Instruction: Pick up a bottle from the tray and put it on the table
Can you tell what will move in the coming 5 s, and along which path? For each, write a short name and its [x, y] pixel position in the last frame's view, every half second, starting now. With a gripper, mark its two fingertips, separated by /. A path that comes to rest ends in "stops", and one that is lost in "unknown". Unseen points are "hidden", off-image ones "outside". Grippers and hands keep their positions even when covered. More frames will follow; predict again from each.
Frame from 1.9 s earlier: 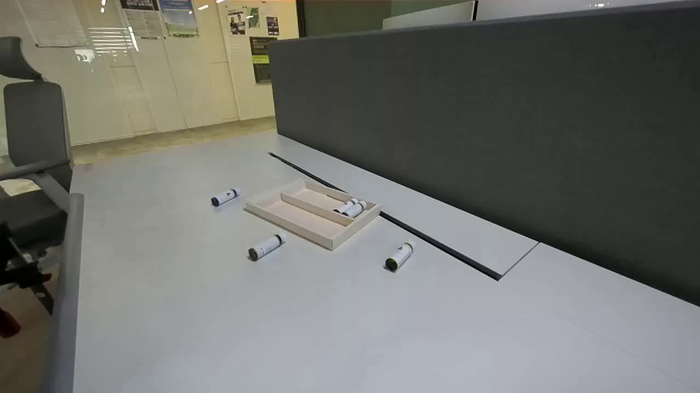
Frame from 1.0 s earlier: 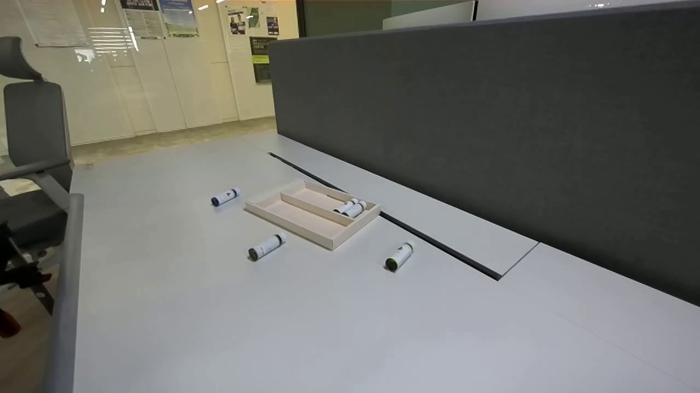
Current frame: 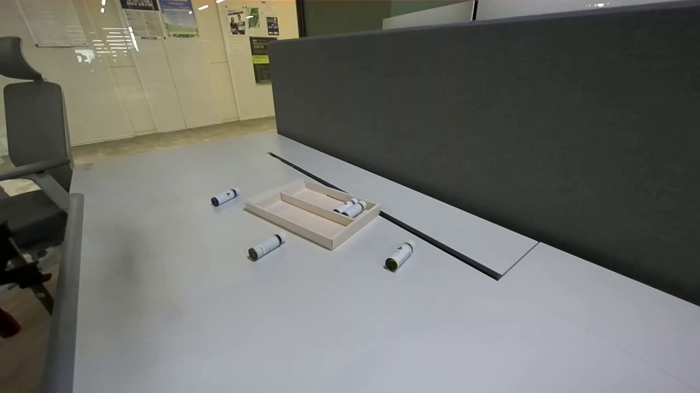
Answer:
gripper: outside outside outside [329, 78]/[292, 68] [364, 135]/[329, 128] [369, 175]/[335, 167] [363, 197]/[331, 189] [356, 198]/[325, 190] [349, 203]/[319, 194] [349, 208]/[319, 198] [346, 211]/[324, 204]

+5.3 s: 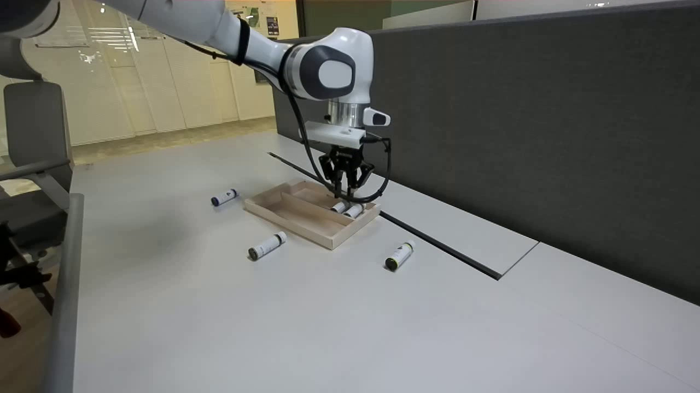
small white bottle: [341, 206] [342, 206] [342, 206] [341, 206] [338, 204] [335, 203] [336, 170] [350, 130] [356, 112] [345, 124] [344, 127]
gripper: [350, 201]/[338, 198] [351, 199]/[341, 196] [354, 199]/[329, 192] [352, 204]/[322, 195] [342, 208]/[320, 201] [335, 208]/[327, 205] [337, 182]/[328, 179] [354, 119]/[345, 116] [363, 111]/[352, 106] [343, 128]/[333, 123] [342, 129]/[332, 123]

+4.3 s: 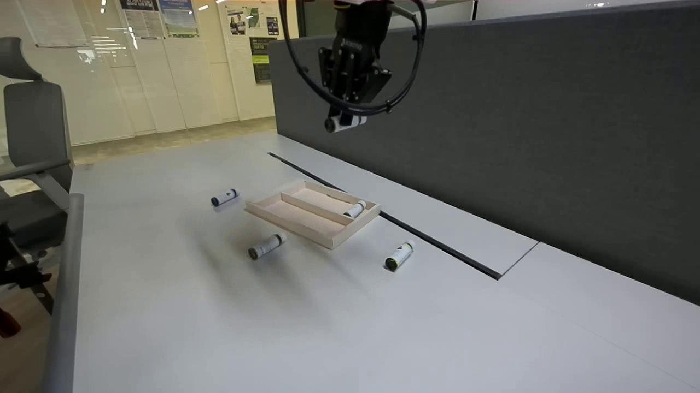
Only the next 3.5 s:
small white bottle: [346, 122] [345, 126] [343, 130] [346, 187] [342, 240] [336, 255] [331, 271] [326, 283]
gripper: [346, 125]/[336, 120] [342, 129]/[332, 123] [343, 133]/[333, 128] [348, 192]/[338, 186] [342, 247]/[332, 240] [335, 280]/[325, 273] [333, 289]/[322, 282] [348, 259]/[318, 241]

